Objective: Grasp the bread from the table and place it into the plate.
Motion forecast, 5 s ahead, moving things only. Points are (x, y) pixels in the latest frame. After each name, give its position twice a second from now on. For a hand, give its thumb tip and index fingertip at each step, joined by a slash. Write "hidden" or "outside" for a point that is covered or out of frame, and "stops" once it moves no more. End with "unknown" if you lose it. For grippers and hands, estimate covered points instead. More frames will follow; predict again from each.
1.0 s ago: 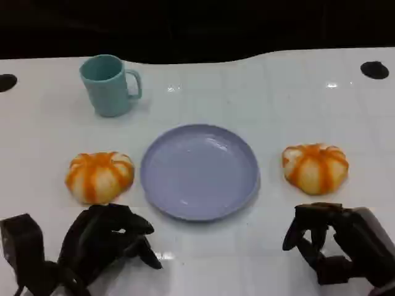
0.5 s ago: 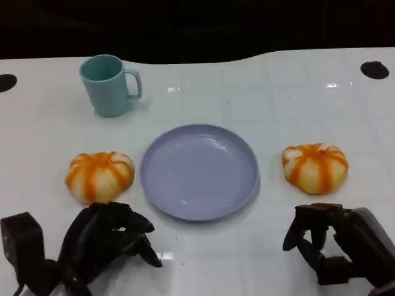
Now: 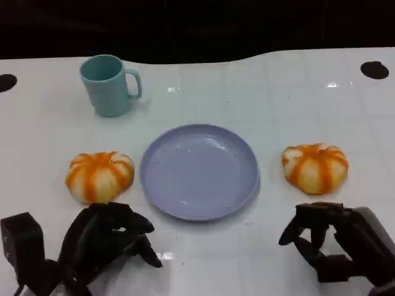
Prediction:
orange striped bread roll: (315, 168) (315, 168) (315, 168) (315, 168) (315, 168) (314, 168) (314, 168) (309, 147) (279, 126) (251, 139) (223, 151)
right black robot hand: (294, 239)/(280, 244) (302, 217)/(289, 191) (308, 207)/(293, 163) (312, 204)/(294, 153) (317, 202)/(295, 143) (314, 196)/(295, 150) (310, 189)/(296, 158) (306, 173)/(295, 141) (278, 155)/(265, 123) (253, 164)/(236, 128) (228, 173)/(206, 134)

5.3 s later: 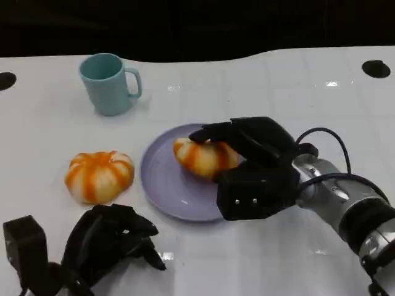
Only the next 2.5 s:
orange striped bread roll: (206, 158) (196, 176) stops
right black robot hand: (214, 179)/(189, 137) (207, 169)/(186, 112) (223, 180)/(204, 123) (257, 192)/(241, 178) (281, 209)/(267, 209) (302, 227)/(290, 234)

